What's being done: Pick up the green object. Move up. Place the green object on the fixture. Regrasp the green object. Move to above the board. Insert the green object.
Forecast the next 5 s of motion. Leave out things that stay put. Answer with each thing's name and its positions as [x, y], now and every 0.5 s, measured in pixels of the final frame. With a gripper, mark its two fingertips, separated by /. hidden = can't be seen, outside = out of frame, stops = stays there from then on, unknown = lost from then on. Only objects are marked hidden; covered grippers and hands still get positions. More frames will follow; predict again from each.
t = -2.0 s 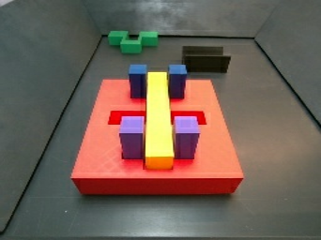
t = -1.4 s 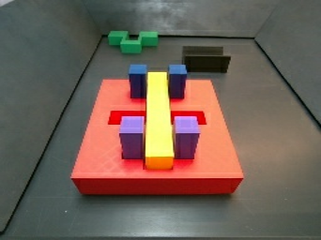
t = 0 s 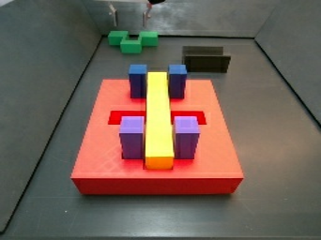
gripper: [144, 27]/[117, 25] [144, 33]/[117, 31] [145, 34]/[118, 33] [145, 35]/[118, 34] [145, 36]/[119, 35] [146, 40]/[120, 39] [146, 41]/[120, 39] [146, 40]/[120, 39] [146, 41]/[121, 40] [149, 42]/[123, 41] [149, 43]/[123, 41]

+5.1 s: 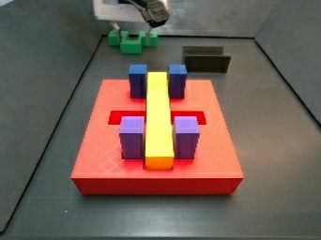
green arch-shaped block: [132, 41] [130, 41] [130, 41] [130, 41] [130, 41] [130, 41] [130, 41] [129, 41] [128, 41] [127, 37] [128, 26]
gripper: [147, 43]/[121, 41] [138, 49]/[113, 47] [139, 50]/[115, 47] [139, 46]/[114, 43] [139, 46]/[114, 43] [138, 47]/[114, 44] [131, 47]/[120, 45] [130, 47]/[119, 45] [131, 48]/[120, 46] [128, 47]/[117, 45] [128, 33]/[116, 31]

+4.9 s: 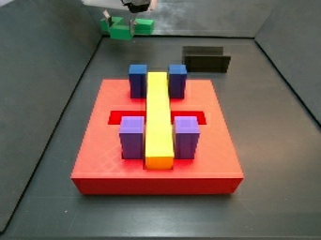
green arch-shaped block: [126, 28] [138, 19] [151, 12] [159, 12] [168, 15] [179, 21] [189, 27] [202, 35] [210, 42] [210, 45] [211, 49]
gripper: [127, 33]/[115, 31] [140, 23]/[127, 22] [154, 12]/[139, 12] [164, 8]/[148, 8] [174, 8]/[157, 8] [188, 14]/[172, 14] [198, 21]/[182, 22] [211, 32]/[196, 34] [221, 40]/[205, 40] [221, 40]/[206, 42] [222, 46]/[208, 47]

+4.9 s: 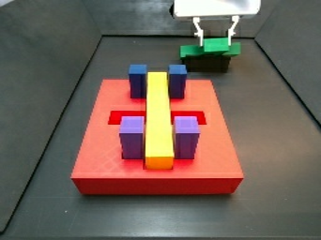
gripper: [222, 46]/[207, 47] [222, 47]/[207, 47] [227, 47]/[200, 48] [231, 45]/[199, 45] [229, 44]/[197, 45] [239, 36]/[205, 39] [239, 35]/[204, 37] [238, 36]/[203, 36] [236, 37]/[202, 37] [231, 41]/[198, 41] [235, 41]/[202, 42]

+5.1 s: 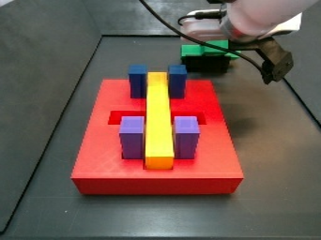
green arch-shaped block: [211, 50] [212, 50] [212, 50] [212, 50] [212, 50] [212, 50] [212, 50] [222, 26] hidden hidden hidden
gripper: [234, 42]/[202, 43] [235, 48]/[203, 48] [234, 49]/[203, 48] [233, 49]/[202, 48] [224, 49]/[210, 49] [225, 48]/[211, 48] [225, 48]/[210, 48] [233, 24]/[217, 23] outside outside outside

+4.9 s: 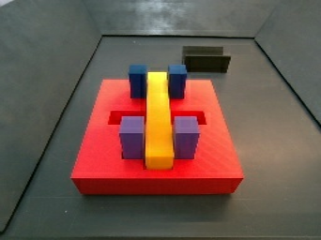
green arch-shaped block: hidden hidden hidden hidden [157, 55] [159, 76] [159, 83] [159, 88] [160, 92] [157, 96] [158, 98]
gripper: outside outside outside outside [171, 48]/[143, 47] [172, 64]/[145, 64] [172, 64]/[146, 65] [173, 71]/[147, 71] [172, 76]/[147, 77] [169, 81]/[145, 81] [170, 84]/[145, 84]

